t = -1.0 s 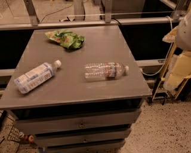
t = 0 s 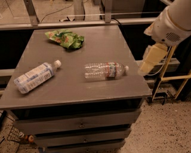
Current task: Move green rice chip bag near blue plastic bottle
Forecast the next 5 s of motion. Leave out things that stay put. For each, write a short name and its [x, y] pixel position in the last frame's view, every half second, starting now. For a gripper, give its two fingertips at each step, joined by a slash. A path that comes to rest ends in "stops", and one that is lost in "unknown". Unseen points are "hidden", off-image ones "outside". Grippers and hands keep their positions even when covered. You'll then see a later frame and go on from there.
robot gripper: [141, 74]/[145, 32] [129, 67]/[134, 29] [117, 60]/[122, 26] [105, 54]/[110, 24] [91, 52]/[96, 26] [77, 49]/[83, 27] [67, 47]/[73, 28] [63, 45]/[70, 28] [61, 44]/[69, 28] [62, 45]/[68, 31] [63, 44]/[66, 35]

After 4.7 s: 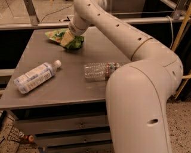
green rice chip bag: [66, 39] [65, 37] [58, 39] [49, 47] [44, 53] [41, 58] [42, 61] [42, 62] [43, 64] stops
blue-labelled plastic bottle: [37, 77] [37, 77] [37, 77] [37, 77] [37, 78] [36, 80] [36, 81] stops
robot gripper: [62, 45]/[67, 32] [63, 44]/[66, 36] [61, 42]/[62, 38] [54, 48]/[55, 44] [51, 53]/[52, 48] [49, 58]/[51, 52] [50, 60]/[51, 55] [51, 62]/[52, 56] [49, 64]/[52, 54] [48, 66]/[51, 50] [49, 68]/[52, 47]

